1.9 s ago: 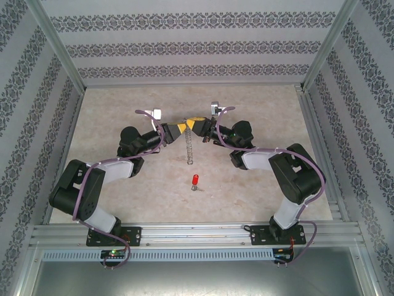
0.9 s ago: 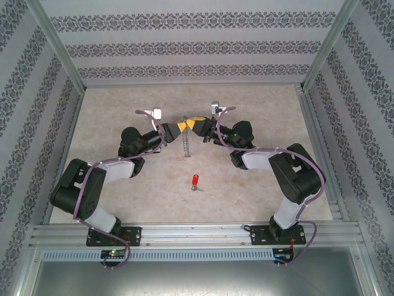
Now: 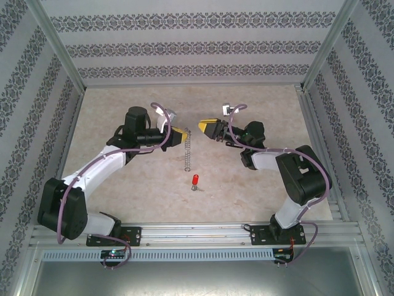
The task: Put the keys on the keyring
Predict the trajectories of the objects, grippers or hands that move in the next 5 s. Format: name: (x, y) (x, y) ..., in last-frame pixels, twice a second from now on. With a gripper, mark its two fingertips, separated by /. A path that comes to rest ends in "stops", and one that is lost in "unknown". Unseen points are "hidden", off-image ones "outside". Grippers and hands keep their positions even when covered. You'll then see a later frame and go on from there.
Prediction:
robot's left gripper: (187, 136)/(187, 136) (184, 140)/(184, 140) (184, 139)/(184, 139) (184, 138)/(184, 139) (179, 132)/(184, 136) (172, 127)/(179, 131) (179, 129)/(183, 131) (184, 127)/(186, 127) stops
robot's right gripper: (199, 124)/(200, 122) (191, 135)/(191, 133) (187, 140)/(187, 138) (186, 138)/(186, 138) (186, 136)/(186, 136) (187, 131)/(187, 131) (189, 129)/(189, 129) (190, 128)/(190, 128) stops

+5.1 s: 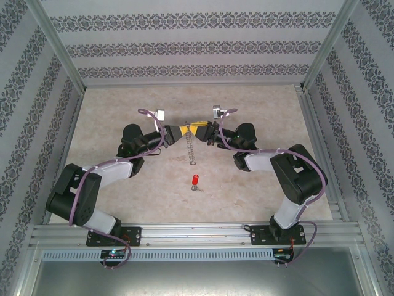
large metal keyring with loops: (190, 144) (188, 146) (180, 145) (173, 143) stops
robot's left gripper: (187, 128)/(187, 128) (186, 131)/(186, 131) (172, 125)/(172, 125) (166, 129)/(166, 129) (165, 127)/(165, 127) (166, 128)/(166, 128) stops
robot's right gripper: (191, 126)/(191, 125) (207, 127)/(209, 127) (198, 159)/(204, 158) (201, 174)/(216, 173) (220, 158)/(242, 159) (222, 161)/(244, 163) (211, 169)/(232, 169) (206, 172)/(221, 171) (199, 176)/(215, 175) (196, 183)/(204, 182) (194, 183)/(199, 183)

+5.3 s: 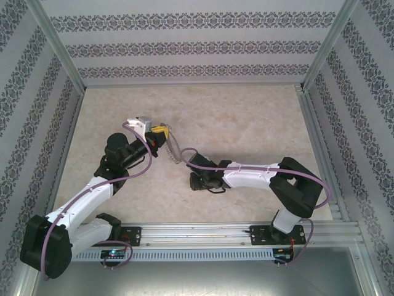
large metal keyring with loops: (172, 144) (172, 145) (173, 144) (177, 148) (186, 152) (193, 153) stops
key with red tag: hidden hidden (199, 186) (207, 157) (213, 140) (206, 140) (202, 142) (198, 143) (196, 144) (194, 144) (193, 142)
robot's left gripper: (167, 129)/(168, 129) (167, 129)/(168, 129) (168, 130)/(168, 130) (173, 134)/(173, 134) (185, 140)/(185, 140) (191, 137)/(191, 137) (190, 140)/(191, 140) (190, 140)/(191, 140) (188, 136)/(188, 136) (188, 140)/(188, 140) (190, 141)/(190, 141)
robot's right gripper: (194, 183)/(198, 183) (195, 185)/(197, 184) (196, 183)/(197, 183) (211, 149)/(211, 149) (214, 133)/(214, 133) (207, 135)/(207, 135) (198, 139)/(199, 139) (197, 139)/(197, 139) (199, 138)/(199, 138) (195, 138)/(195, 137) (193, 138)/(193, 138)

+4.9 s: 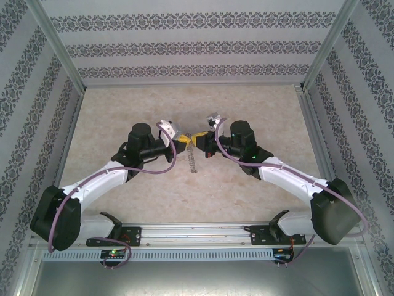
robot's right gripper: (192, 138)/(193, 138) (193, 137)/(193, 137) (195, 136)/(195, 136) (194, 139)/(195, 139) (193, 142)/(197, 139) (201, 139)/(207, 136) (205, 118)/(213, 120) (195, 111)/(203, 113) (193, 110)/(201, 112) (202, 122)/(211, 123) (200, 135)/(204, 133)

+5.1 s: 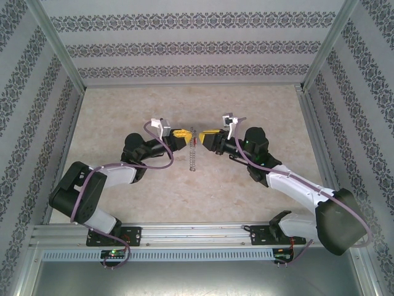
robot's left gripper: (191, 134)/(191, 134) (191, 134)/(191, 134) (190, 134)/(190, 134) (187, 127)/(188, 130) (187, 121)/(189, 129) (190, 124)/(192, 131) (191, 128)/(192, 134) (193, 126)/(194, 131) (193, 126)/(194, 130) (194, 128)/(194, 132) (194, 130)/(194, 133)
robot's right gripper: (200, 135)/(203, 133) (195, 136)/(197, 134) (193, 136)/(193, 136) (195, 132)/(195, 132) stops

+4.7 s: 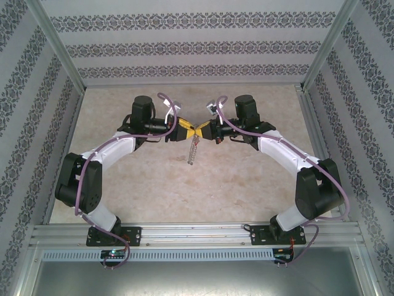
large metal keyring with loops: (195, 145) (194, 147) (195, 149) (196, 149) (194, 149) (192, 148) (191, 146) (190, 145) (190, 142) (191, 140) (192, 137)
robot's left gripper: (194, 129)/(194, 132) (194, 130)/(194, 132) (194, 131)/(194, 133) (194, 133)/(194, 133) (193, 134)/(193, 134) (193, 132)/(193, 132) (193, 131)/(193, 131) (192, 132)/(192, 132) (192, 130)/(192, 130) (191, 128)/(191, 128) (190, 123)/(190, 123)
robot's right gripper: (196, 132)/(196, 131) (196, 132)/(196, 131) (196, 132)/(196, 132) (198, 131)/(199, 129) (204, 135)/(206, 132) (195, 139)/(196, 137) (195, 141)/(195, 140) (191, 142)/(191, 142) (200, 140)/(207, 135) (208, 132)/(221, 131) (204, 124)/(209, 123)

